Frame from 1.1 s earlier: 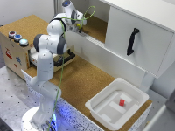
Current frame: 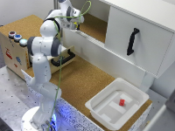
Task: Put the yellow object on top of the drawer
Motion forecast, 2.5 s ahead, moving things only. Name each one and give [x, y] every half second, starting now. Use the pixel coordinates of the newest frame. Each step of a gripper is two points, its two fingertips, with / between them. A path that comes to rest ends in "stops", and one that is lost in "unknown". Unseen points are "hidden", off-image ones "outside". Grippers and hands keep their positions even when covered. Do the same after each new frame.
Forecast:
small yellow object: [75, 25] hidden hidden [46, 34] hidden hidden
gripper: [77, 23]/[73, 22] [69, 27]/[66, 27] [58, 30]/[54, 30] [48, 29]/[44, 30] [42, 28]/[38, 29] [41, 27]/[38, 29]

